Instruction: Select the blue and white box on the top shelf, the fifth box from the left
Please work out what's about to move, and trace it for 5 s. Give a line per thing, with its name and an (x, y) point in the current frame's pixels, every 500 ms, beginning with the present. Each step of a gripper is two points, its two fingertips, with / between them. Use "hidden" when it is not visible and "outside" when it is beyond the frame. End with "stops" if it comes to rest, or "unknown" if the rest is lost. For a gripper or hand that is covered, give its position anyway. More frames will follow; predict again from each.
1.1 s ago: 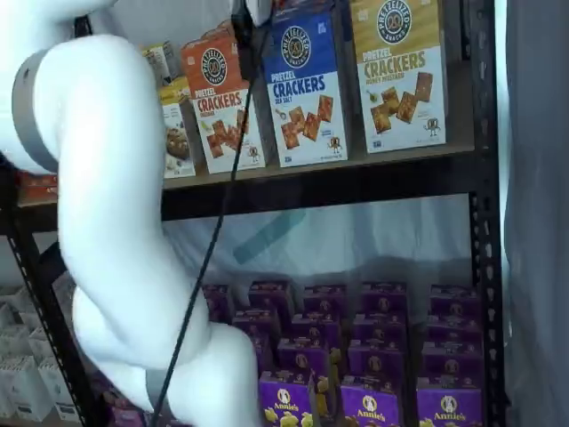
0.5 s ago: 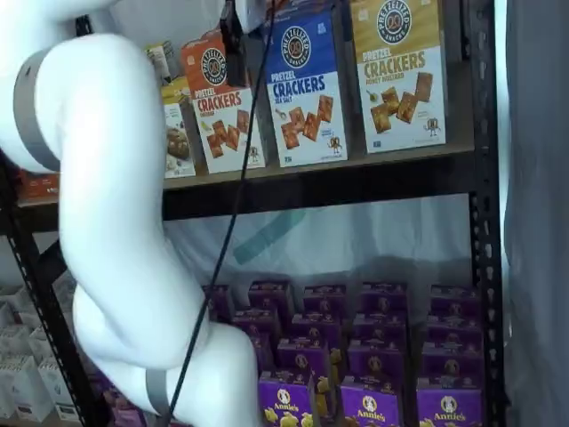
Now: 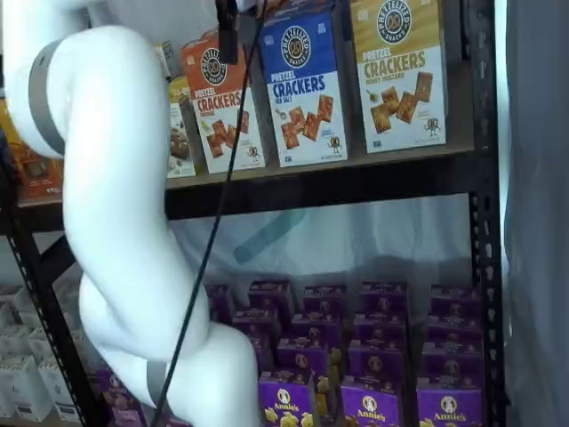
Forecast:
black two-finger gripper: (229, 62)/(252, 55) (228, 54)/(252, 48) (232, 47)/(255, 42) (242, 41)/(263, 37) (256, 39)/(276, 36) (266, 48)/(284, 43) (269, 53)/(287, 49) (271, 58)/(289, 52) stops

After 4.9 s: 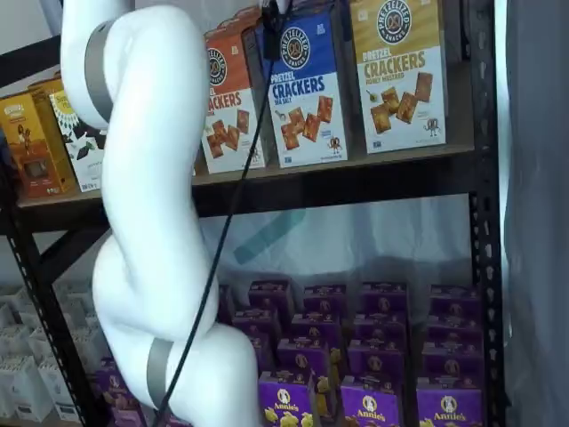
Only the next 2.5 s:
blue and white pretzel cracker box: (304, 88) (303, 89) (302, 91) (297, 96) (290, 109) (285, 120)
black two-finger gripper: (271, 60)/(285, 54) (271, 59)/(284, 54) (270, 59)/(283, 54) (262, 63)/(277, 58) (252, 75)/(268, 68) (246, 86)/(262, 78)

